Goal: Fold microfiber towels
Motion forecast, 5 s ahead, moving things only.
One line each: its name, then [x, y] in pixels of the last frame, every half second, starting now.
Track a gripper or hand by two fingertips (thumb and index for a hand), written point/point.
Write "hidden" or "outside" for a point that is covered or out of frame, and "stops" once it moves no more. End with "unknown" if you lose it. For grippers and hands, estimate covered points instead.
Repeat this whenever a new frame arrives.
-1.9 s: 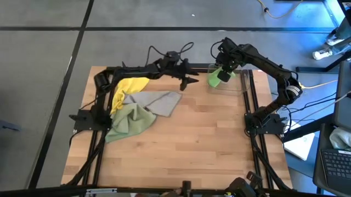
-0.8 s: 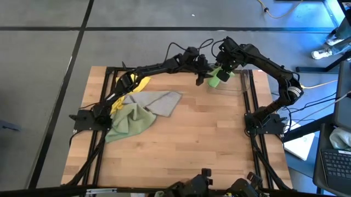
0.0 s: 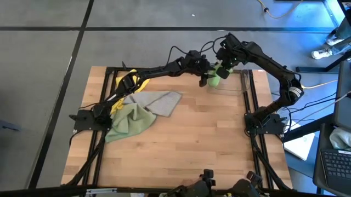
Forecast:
bright green towel: [218, 74] [218, 73] [219, 72] [219, 72] [219, 72] [219, 72] [223, 76] stops
hand on the left: outside outside [199, 193]/[201, 185] outside outside outside [200, 195]/[203, 189] [200, 195]/[204, 190] [198, 190]/[203, 184] [197, 185]/[204, 177] [197, 183]/[204, 177]
robot's right gripper: [223, 65]/[223, 65] [222, 64]/[222, 63] [223, 63]/[223, 63] [222, 63]/[222, 62] [221, 63]/[221, 63] [223, 63]/[223, 62] [230, 70]/[230, 70] [233, 76]/[233, 76] [231, 78]/[232, 78] [235, 70]/[235, 70] [235, 71]/[235, 70]

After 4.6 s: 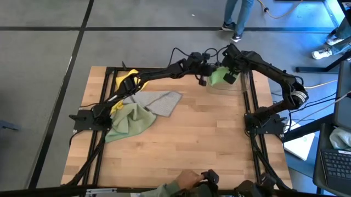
bright green towel: [223, 77] [224, 77] [225, 76] [226, 78] [224, 79] [224, 79] [224, 80] [224, 82] [224, 84] [225, 86] [225, 88]
hand on the left: [197, 183]/[204, 176] [197, 183]/[204, 177] [197, 183]/[203, 176] [200, 184]/[206, 177] [195, 182]/[202, 176] [199, 183]/[205, 176] [198, 181]/[205, 174] [197, 178]/[202, 170] [196, 176]/[201, 168] outside outside
robot's left gripper: [216, 69]/[216, 69] [216, 71]/[215, 71] [215, 66]/[215, 66] [218, 73]/[218, 73] [215, 70]/[215, 72] [218, 73]/[217, 76] [219, 73]/[218, 77] [219, 73]/[218, 77] [210, 49]/[211, 52] [201, 46]/[202, 50] [199, 49]/[200, 52]
robot's right gripper: [235, 69]/[235, 68] [234, 73]/[234, 73] [236, 71]/[236, 70] [235, 75]/[235, 75] [234, 74]/[234, 74] [233, 74]/[233, 73] [233, 87]/[234, 85] [233, 89]/[235, 87] [233, 88]/[235, 85] [227, 89]/[228, 86] [223, 90]/[225, 87]

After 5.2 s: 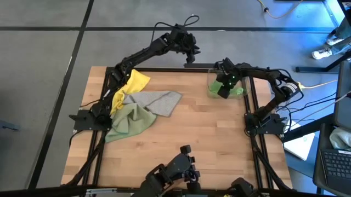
bright green towel: [225, 89] [225, 89] [223, 85] [220, 81] stops
clear plastic container: [228, 84] [228, 84] [226, 82] [224, 78] stops
robot's left gripper: [199, 49]/[200, 52] [198, 49]/[199, 52] [196, 50]/[197, 53] [196, 49]/[197, 52] [197, 50]/[198, 53] [196, 51]/[197, 54] [195, 52]/[196, 55] [195, 55]/[196, 58] [196, 62]/[197, 65] [186, 75]/[186, 77] [174, 98]/[175, 100]
robot's right gripper: [221, 92]/[223, 90] [222, 90]/[222, 89] [218, 85]/[218, 84] [220, 77]/[221, 76] [214, 83]/[215, 82] [215, 86]/[216, 84] [220, 83]/[225, 76] [226, 87]/[229, 82] [228, 80]/[231, 77] [213, 87]/[214, 85] [201, 109]/[201, 105]

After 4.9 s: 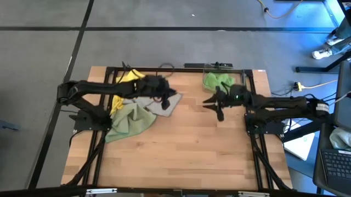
gray towel: [155, 102] [155, 102] [155, 102] [155, 102] [154, 98] [155, 97] [156, 96] [158, 97] [158, 101] [159, 107] [161, 114]
robot's left gripper: [176, 92]/[177, 94] [164, 94]/[165, 96] [149, 99]/[150, 102] [146, 103]/[147, 107] [146, 96]/[147, 100] [143, 94]/[144, 95] [151, 90]/[151, 90] [161, 82]/[161, 82] [163, 96]/[163, 96] [165, 106]/[165, 106] [163, 116]/[163, 116]
robot's right gripper: [202, 106]/[202, 103] [193, 109]/[193, 105] [192, 115]/[192, 111] [194, 117]/[194, 113] [194, 117]/[194, 113] [195, 118]/[195, 114] [195, 113]/[196, 109] [195, 113]/[196, 109] [192, 106]/[193, 101] [182, 106]/[183, 96] [172, 105]/[172, 96]

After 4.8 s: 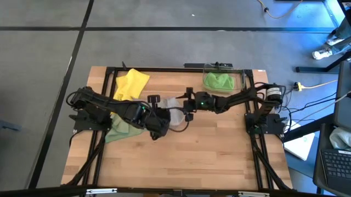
gray towel: [161, 112] [160, 117] [159, 120] [159, 124] [163, 127] [170, 130] [175, 133] [178, 134] [179, 134] stops
robot's left gripper: [164, 113]/[164, 113] [160, 125]/[160, 125] [153, 144]/[153, 144] [149, 156]/[149, 156] [153, 153]/[153, 153] [154, 155]/[154, 155] [160, 165]/[160, 165] [160, 165]/[160, 165] [164, 159]/[164, 160] [159, 156]/[159, 162] [158, 143]/[159, 149]
robot's right gripper: [175, 107]/[175, 98] [170, 112]/[168, 103] [174, 121]/[171, 113] [178, 125]/[174, 117] [191, 139]/[189, 132] [200, 143]/[199, 136] [211, 137]/[210, 129] [213, 131]/[212, 122] [212, 133]/[212, 124] [195, 130]/[193, 121] [185, 133]/[183, 126]

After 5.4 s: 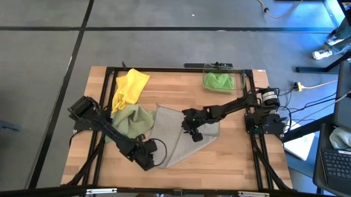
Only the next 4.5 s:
robot's right gripper: [184, 133]/[181, 127] [182, 133]/[180, 127] [182, 134]/[180, 128] [181, 133]/[180, 131] [182, 133]/[181, 131] [182, 132]/[182, 132] [187, 132]/[187, 132] [199, 126]/[199, 125] stops

